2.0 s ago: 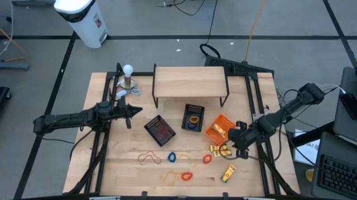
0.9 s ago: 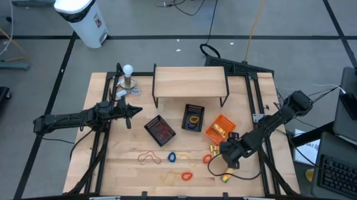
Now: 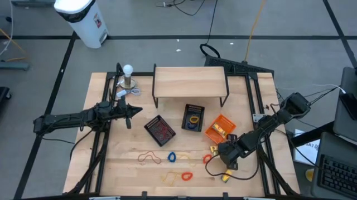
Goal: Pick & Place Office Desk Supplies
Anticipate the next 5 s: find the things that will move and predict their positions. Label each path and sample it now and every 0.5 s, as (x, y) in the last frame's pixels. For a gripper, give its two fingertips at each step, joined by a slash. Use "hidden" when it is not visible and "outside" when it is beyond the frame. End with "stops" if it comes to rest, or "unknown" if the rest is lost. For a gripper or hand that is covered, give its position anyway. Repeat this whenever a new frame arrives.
yellow glue stick: (222, 153) (225, 157) (218, 149) (223, 121) (231, 117) (235, 114) (230, 116) (230, 116) (230, 107) (224, 112) (223, 119)
robot's right gripper: (225, 160)/(225, 154) (227, 161)/(227, 159) (218, 152)/(217, 149) (223, 124)/(222, 121) (231, 120)/(230, 117) (234, 116)/(233, 114) (228, 119)/(228, 117) (228, 119)/(228, 116) (233, 106)/(234, 103) (225, 115)/(226, 112) (226, 123)/(227, 121)

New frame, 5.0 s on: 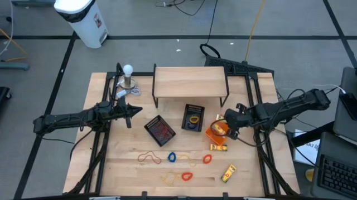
yellow glue stick: (223, 119) (222, 123) hidden hidden hidden (223, 126) stops
robot's right gripper: (226, 123)/(227, 121) (224, 127)/(225, 125) (224, 130)/(226, 128) (224, 131)/(226, 127) (225, 131)/(229, 125) (218, 115)/(219, 110) (231, 104)/(231, 104) (232, 109)/(232, 109) (230, 109)/(230, 109) stops

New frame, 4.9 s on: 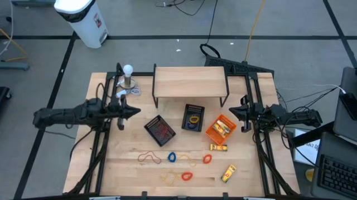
thin red rubber band: (150, 158) (150, 158) (150, 158) (150, 158) (150, 158) (149, 157) (145, 152) (140, 132) (132, 115) (130, 110) (135, 114)
robot's left gripper: (141, 110)/(141, 110) (147, 126)/(147, 126) (145, 143)/(145, 145) (142, 152)/(144, 159) (141, 152)/(143, 158) (143, 154)/(143, 154) (145, 149)/(145, 149) (140, 131)/(140, 131) (128, 111)/(128, 111) (124, 106)/(124, 106) (134, 119)/(134, 119)

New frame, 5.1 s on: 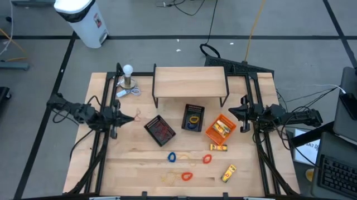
thin red rubber band: (136, 116) (137, 119) (142, 121) (150, 123) (156, 127) (160, 132) stops
robot's left gripper: (134, 119)/(134, 119) (137, 122)/(137, 122) (134, 117)/(134, 117) (143, 113)/(143, 113) (155, 122)/(155, 122) (158, 125)/(158, 125) (157, 126)/(157, 126) (157, 127)/(157, 127) (156, 124)/(157, 131) (150, 109)/(150, 112) (136, 106)/(137, 106)

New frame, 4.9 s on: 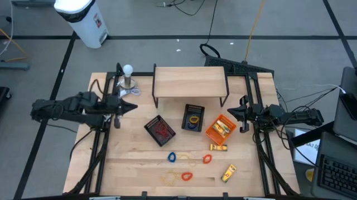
robot's left gripper: (138, 106)/(138, 106) (134, 106)/(134, 106) (137, 110)/(137, 110) (139, 113)/(139, 113) stops
robot's right gripper: (227, 111)/(227, 111) (227, 111)/(227, 111) (227, 109)/(227, 109) (227, 109)/(227, 109) (227, 108)/(227, 108) (216, 116)/(216, 115) (209, 139)/(208, 131) (205, 154)/(204, 145) (205, 161)/(203, 152) (206, 160)/(205, 156) (204, 157)/(204, 156)

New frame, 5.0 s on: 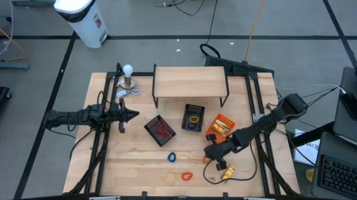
orange-red hair tie: (207, 159) (208, 154) (219, 129) (223, 125) (223, 123) (214, 116) (201, 116) (195, 118) (194, 119) stops
robot's right gripper: (204, 157)/(204, 156) (207, 151)/(207, 150) (221, 126)/(221, 125) (224, 121)/(224, 121) (223, 121)/(223, 120) (217, 112)/(217, 112) (202, 112)/(202, 111) (195, 115)/(195, 115) (193, 116)/(193, 115) stops

